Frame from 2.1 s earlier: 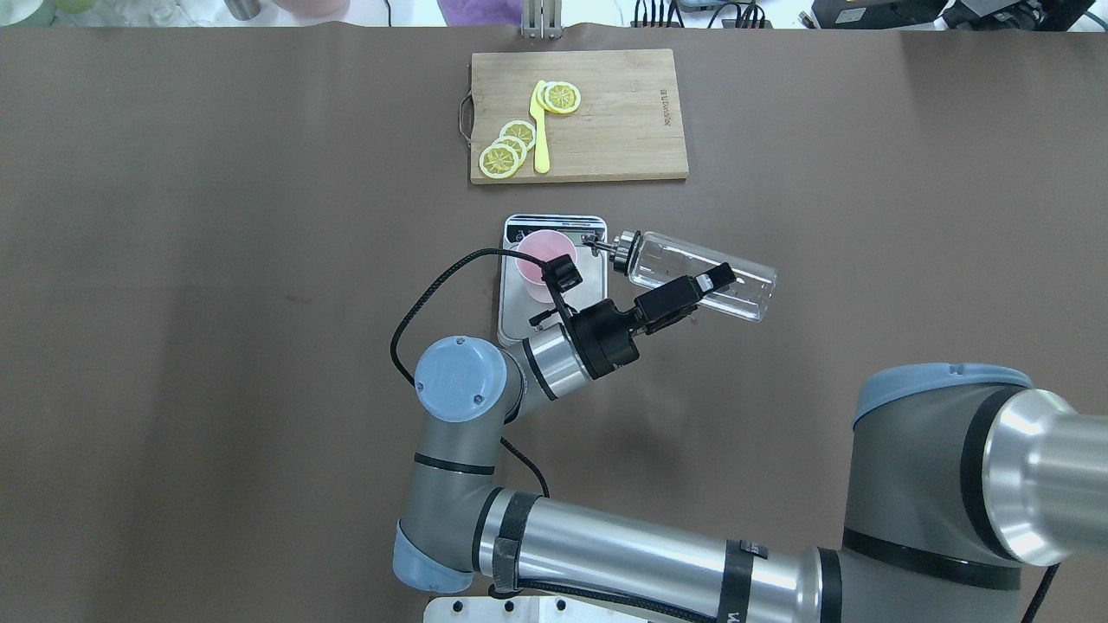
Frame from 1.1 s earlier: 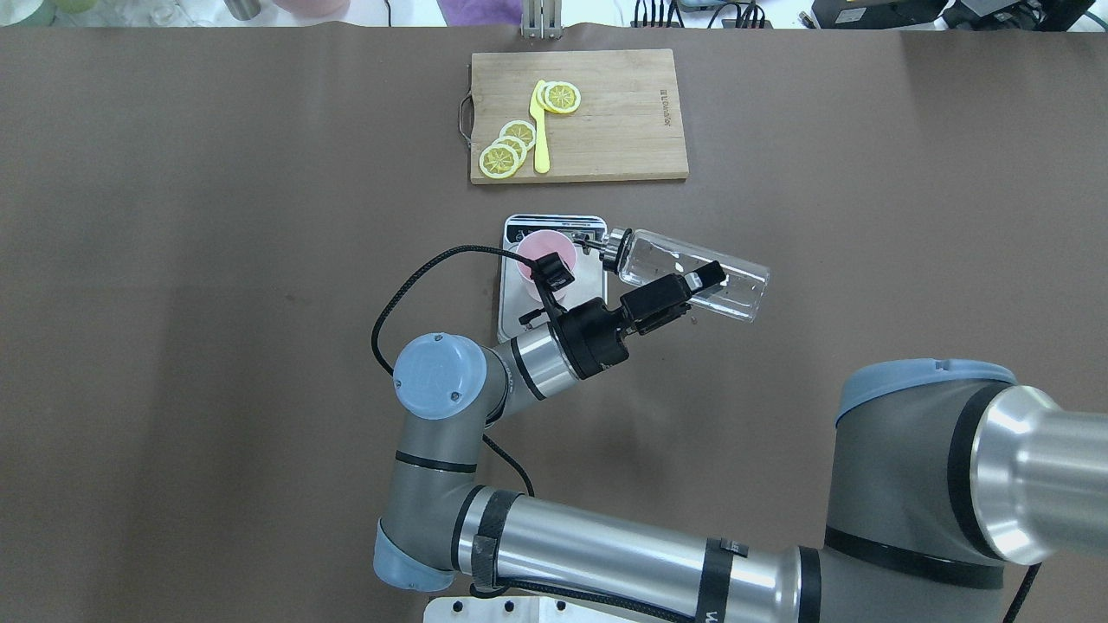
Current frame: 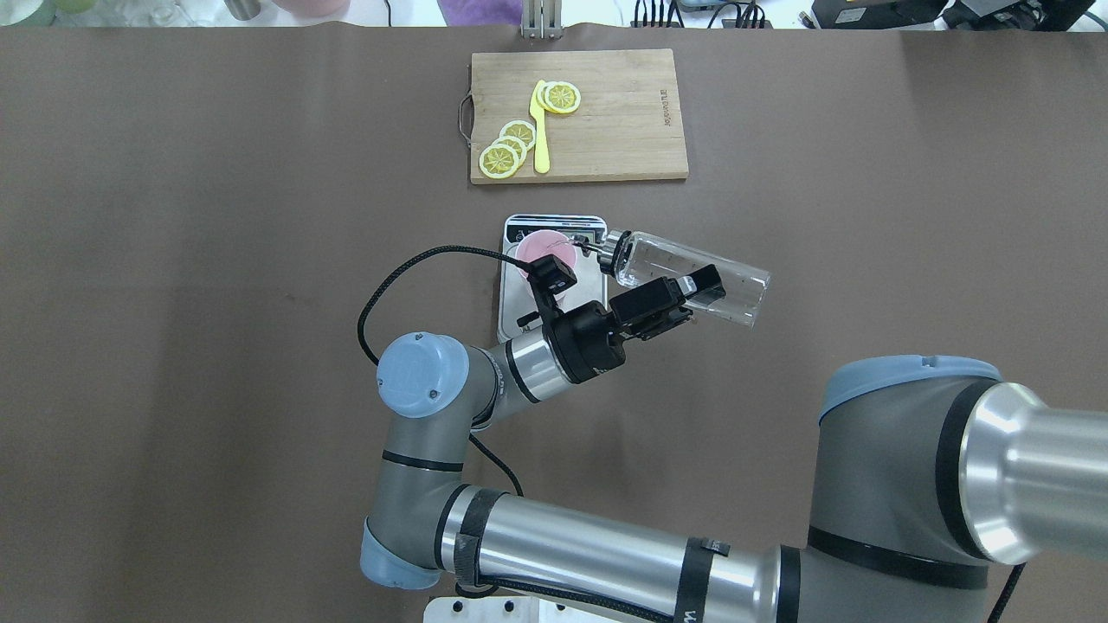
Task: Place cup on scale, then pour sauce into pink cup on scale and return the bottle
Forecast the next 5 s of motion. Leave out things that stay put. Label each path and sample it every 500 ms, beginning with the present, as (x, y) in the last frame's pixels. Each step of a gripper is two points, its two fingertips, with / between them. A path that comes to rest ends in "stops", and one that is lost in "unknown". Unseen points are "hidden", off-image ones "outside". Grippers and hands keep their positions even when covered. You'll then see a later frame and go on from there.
clear glass bottle with metal spout: (686, 275) (686, 277) (686, 277) (686, 277) (683, 275) (675, 272) (669, 267) (664, 259) (679, 237) (712, 205) (780, 176)
black two-finger gripper: (717, 273)/(722, 292) (717, 274)/(722, 293) (717, 275)/(722, 294) (717, 275)/(722, 294) (715, 274)/(717, 293) (710, 273)/(707, 289) (706, 269)/(697, 283) (705, 261)/(693, 275) (728, 240)/(713, 258) (768, 210)/(746, 235) (841, 188)/(793, 206)

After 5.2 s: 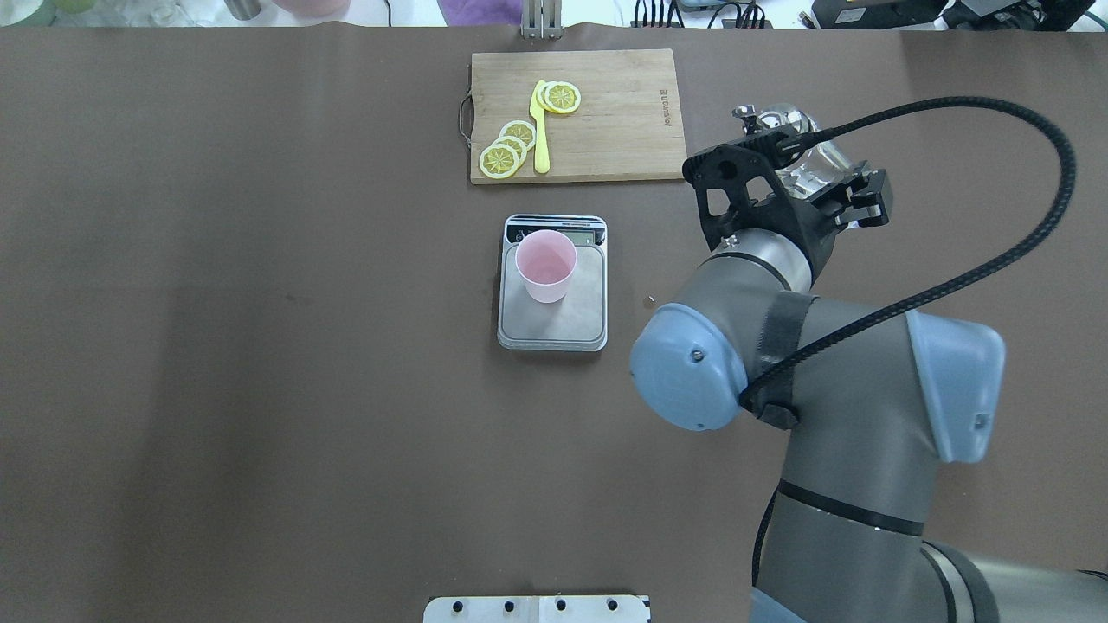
clear glass bottle with metal spout: (810, 163) (823, 143) (875, 148) (900, 159) (926, 170) (940, 181) (947, 191) (952, 200) (956, 206) stops
black two-finger gripper: (873, 178)/(814, 194) (884, 163)/(807, 170) (889, 175)/(828, 183) (902, 182)/(854, 195) (914, 189)/(880, 208) (922, 198)/(895, 218) (927, 207)/(902, 227) (931, 215)/(910, 234) (936, 221)/(916, 238) stops

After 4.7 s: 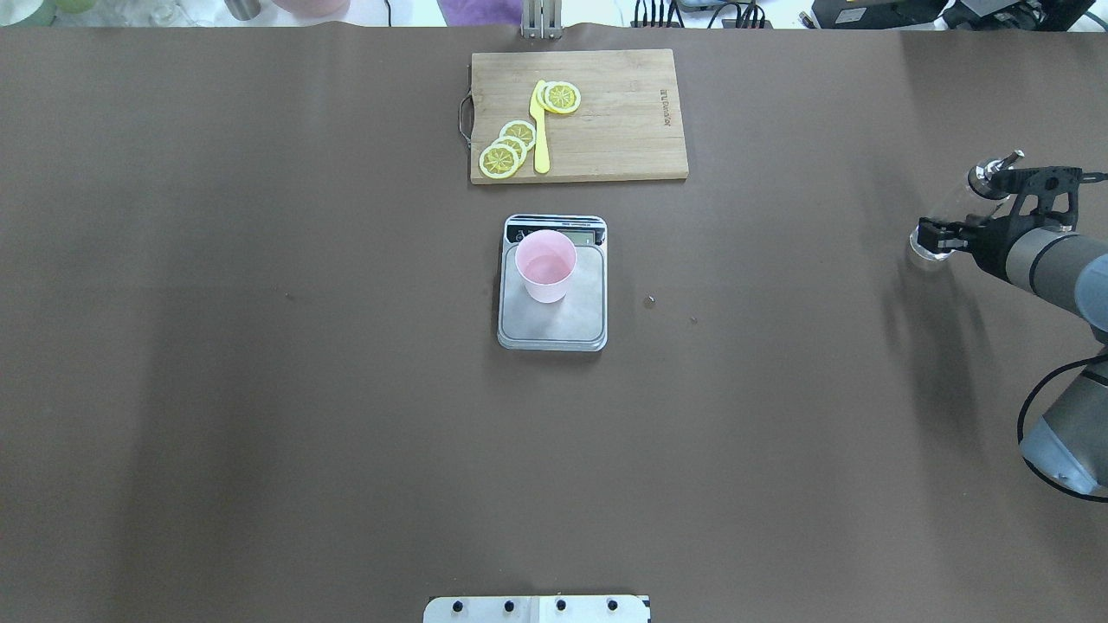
black two-finger gripper: (938, 223)/(919, 241) (933, 222)/(914, 242) (930, 222)/(911, 242) (932, 226)/(915, 247) (941, 244)/(932, 265) (950, 263)/(949, 283) (977, 277)/(982, 298) (1030, 285)/(1038, 304) (1096, 273)/(1106, 291) outside outside

